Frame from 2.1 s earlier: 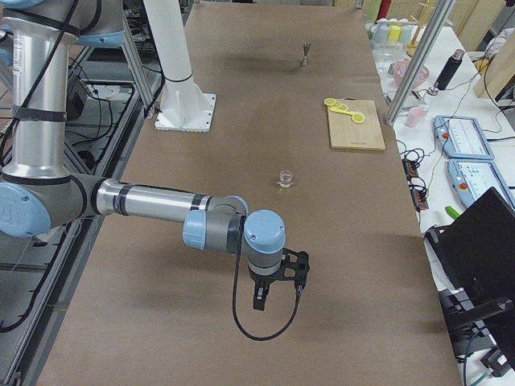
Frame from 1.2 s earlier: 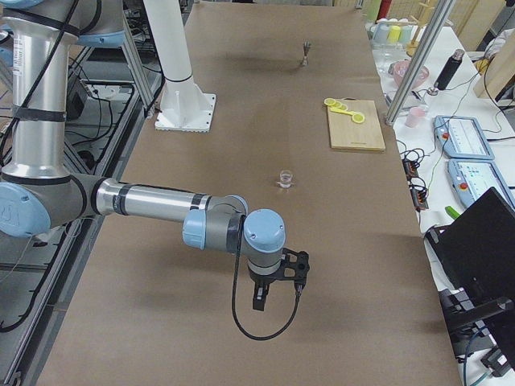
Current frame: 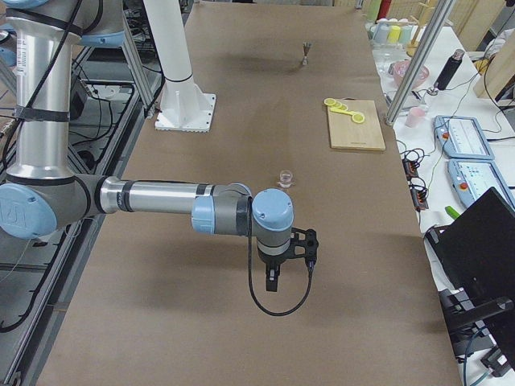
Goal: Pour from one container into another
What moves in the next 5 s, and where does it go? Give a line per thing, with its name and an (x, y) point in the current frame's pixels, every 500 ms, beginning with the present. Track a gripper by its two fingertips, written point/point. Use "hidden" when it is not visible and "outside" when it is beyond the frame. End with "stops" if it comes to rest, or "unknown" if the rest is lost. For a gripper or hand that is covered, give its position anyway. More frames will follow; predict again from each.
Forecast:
robot's left gripper: outside/(287, 0) outside/(287, 0) outside/(287, 0) outside outside outside/(287, 0) outside/(287, 0) outside outside outside outside
robot's right gripper: (275, 255)/(273, 285) (279, 250)/(280, 280) (285, 241)/(289, 269) (295, 226)/(302, 253) (301, 219)/(309, 245) (298, 212)/(305, 238) (298, 207)/(306, 232) (297, 198)/(307, 223) (295, 195)/(306, 219) (297, 192)/(309, 215) (299, 188)/(317, 207)

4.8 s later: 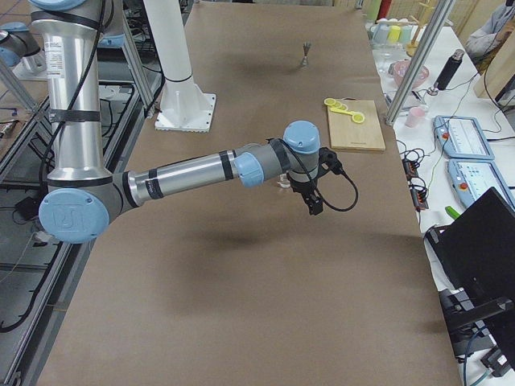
robot's left gripper: outside outside (273, 10)/(276, 17) (273, 25)/(276, 32) (276, 29)/(278, 37) (277, 32)/(277, 40) (286, 26)/(286, 35) (291, 29)/(291, 39) (287, 39)/(288, 49) (288, 48)/(290, 57) (291, 50)/(294, 59)
robot's right gripper: (297, 191)/(313, 212) (304, 175)/(325, 191) (305, 157)/(327, 168) (293, 159)/(316, 169) (277, 171)/(299, 181) (267, 186)/(290, 195) (261, 194)/(285, 202) (272, 191)/(295, 199) (274, 182)/(295, 191) stops

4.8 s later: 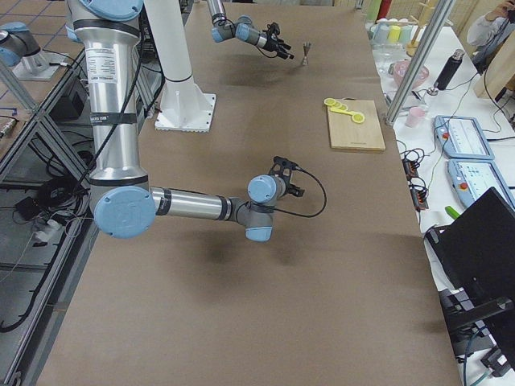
robot's left gripper: (290, 50)/(292, 59) (291, 50)/(294, 59) (290, 51)/(294, 60) (291, 52)/(294, 61) (293, 49)/(296, 58) (295, 49)/(298, 58) (299, 49)/(303, 58) (302, 50)/(306, 59) stops

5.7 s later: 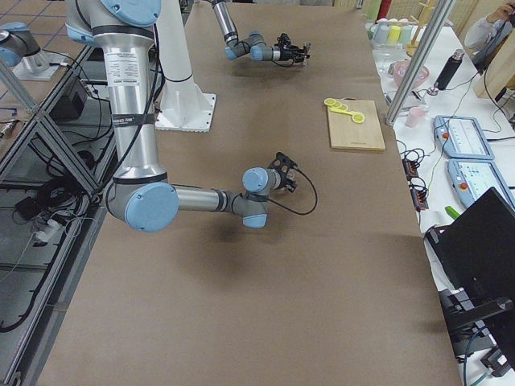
small clear glass cup: (289, 177) (289, 176) (289, 173) (289, 168) (291, 165) (297, 163) (303, 161) hidden hidden hidden hidden
metal jigger: (306, 54) (312, 45) (317, 44) (320, 49) (316, 58) (303, 70) (290, 83) (286, 86) (283, 88) (280, 89) (279, 91)
robot's left gripper: (305, 52)/(308, 58) (311, 46)/(313, 49) (319, 38)/(320, 40) (321, 46)/(321, 49) (317, 64)/(316, 66) (302, 81)/(300, 84) (291, 89)/(288, 91) (286, 92)/(282, 93) (285, 92)/(282, 93) (282, 94)/(279, 95) (279, 95)/(275, 97)
robot's right gripper: (285, 176)/(295, 183) (286, 176)/(294, 182) (284, 172)/(293, 178) (282, 166)/(292, 171) (284, 165)/(294, 169) (292, 162)/(303, 166) (295, 162)/(306, 166) (298, 155)/(309, 158) (292, 144)/(303, 146) (287, 138)/(299, 139) (293, 132)/(305, 133)

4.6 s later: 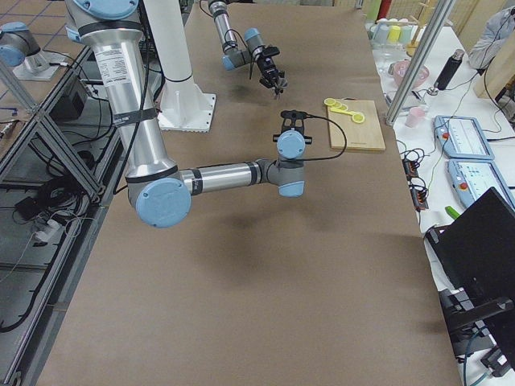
robot's right gripper: (287, 137)/(299, 138) (294, 131)/(306, 131) (294, 118)/(306, 117) (287, 102)/(298, 101) (282, 93)/(292, 92) (280, 92)/(291, 91) (276, 93)/(287, 92) stops

